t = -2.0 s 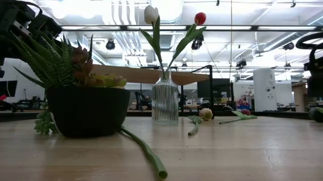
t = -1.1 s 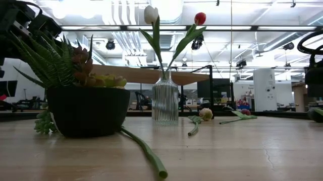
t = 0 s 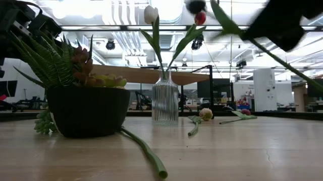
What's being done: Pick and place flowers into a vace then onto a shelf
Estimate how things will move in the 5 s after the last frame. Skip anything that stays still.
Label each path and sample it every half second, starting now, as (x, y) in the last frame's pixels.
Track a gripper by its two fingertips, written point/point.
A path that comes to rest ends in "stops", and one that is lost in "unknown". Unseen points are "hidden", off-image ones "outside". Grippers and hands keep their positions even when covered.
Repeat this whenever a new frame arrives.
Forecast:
dark blue tulip: (248, 39) (211, 30) hidden (159, 5) (162, 11) (165, 19) (168, 26) (169, 30) (169, 34) (172, 36) (176, 38)
robot's right gripper: (240, 39)/(240, 39) (199, 13)/(199, 13) outside outside outside (163, 18)/(163, 18) (166, 28)/(166, 28) (160, 16)/(169, 23) outside outside outside

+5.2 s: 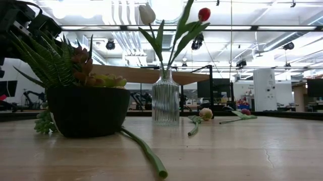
purple tulip: (241, 116) (241, 116) (241, 116) (241, 116) (241, 116) (241, 116) (241, 116) (242, 116) (248, 114) (259, 100) (257, 56)
robot's right gripper: outside outside (224, 22)/(240, 30) (240, 74)/(260, 80) (237, 95)/(256, 99) (237, 111)/(256, 113) (230, 117)/(249, 119) (241, 123)/(254, 123) (251, 123)/(252, 123) (259, 104)/(260, 104) (242, 58)/(242, 58)

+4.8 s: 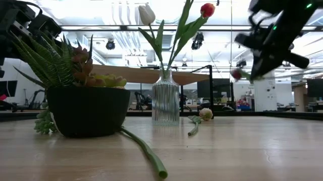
purple tulip: (256, 76) (257, 26) (260, 11) hidden hidden hidden hidden hidden hidden hidden hidden
robot's left gripper: (78, 60)/(78, 60) (78, 60)/(78, 60) (78, 60)/(78, 60) (71, 26)/(69, 24) outside outside outside outside outside outside outside
robot's right gripper: (251, 79)/(251, 79) (233, 15)/(233, 15) outside outside outside outside outside outside outside outside outside

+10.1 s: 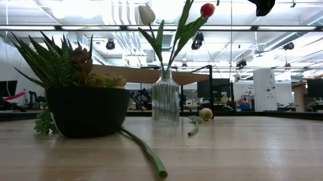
robot's right gripper: outside outside outside outside outside outside outside outside outside outside/(223, 10) (215, 28)/(217, 41)

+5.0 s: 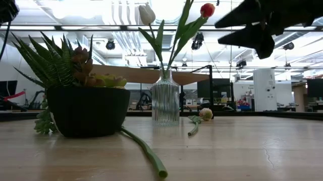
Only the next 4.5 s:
robot's right gripper: (215, 28)/(217, 41) (196, 15)/(200, 29) (198, 15)/(202, 28) stops

